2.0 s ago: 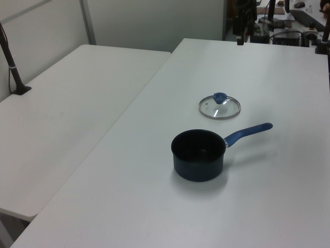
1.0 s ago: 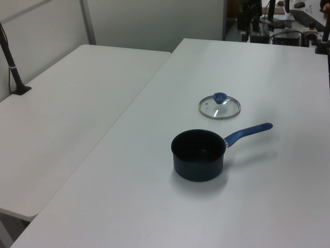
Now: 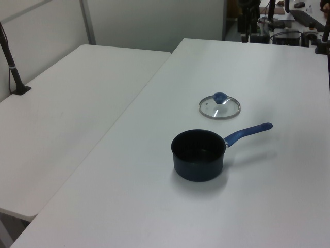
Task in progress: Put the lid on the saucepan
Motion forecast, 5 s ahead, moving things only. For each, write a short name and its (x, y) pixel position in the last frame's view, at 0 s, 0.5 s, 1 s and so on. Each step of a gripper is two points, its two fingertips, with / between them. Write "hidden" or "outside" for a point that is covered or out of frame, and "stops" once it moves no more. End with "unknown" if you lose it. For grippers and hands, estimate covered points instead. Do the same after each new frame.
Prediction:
glass lid with blue knob: (220, 106) (220, 106) (220, 106) (220, 106) (220, 106) (220, 106) (220, 106) (220, 106) (221, 91) (227, 76) (223, 78)
gripper: (254, 33)/(246, 42) (249, 41)/(241, 50) (235, 58)/(227, 67) (223, 81)/(216, 92) (220, 93)/(214, 104) (222, 92)/(216, 103) (222, 94)/(216, 104) (222, 97)/(218, 104) (223, 82)/(219, 90) (230, 65)/(225, 72) (226, 67)/(220, 74)

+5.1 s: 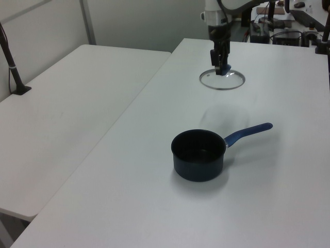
glass lid with blue knob: (222, 79) (214, 99) (207, 119) (200, 132) (199, 142) (197, 144) stops
gripper: (224, 69)/(219, 75) (216, 89)/(210, 96) (210, 108)/(203, 117) (202, 118)/(195, 127) (201, 129)/(194, 139) (200, 132)/(192, 142) (199, 130)/(192, 141) (199, 130)/(192, 140) (201, 125)/(190, 141) (203, 119)/(193, 134) (221, 80)/(212, 94)

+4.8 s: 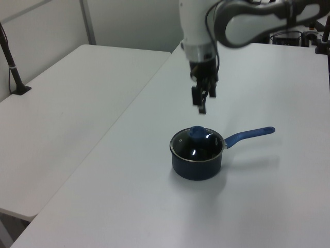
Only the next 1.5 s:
gripper: (213, 99)/(203, 114) (236, 58)/(229, 70) (250, 40)/(243, 50) (252, 37)/(244, 46)

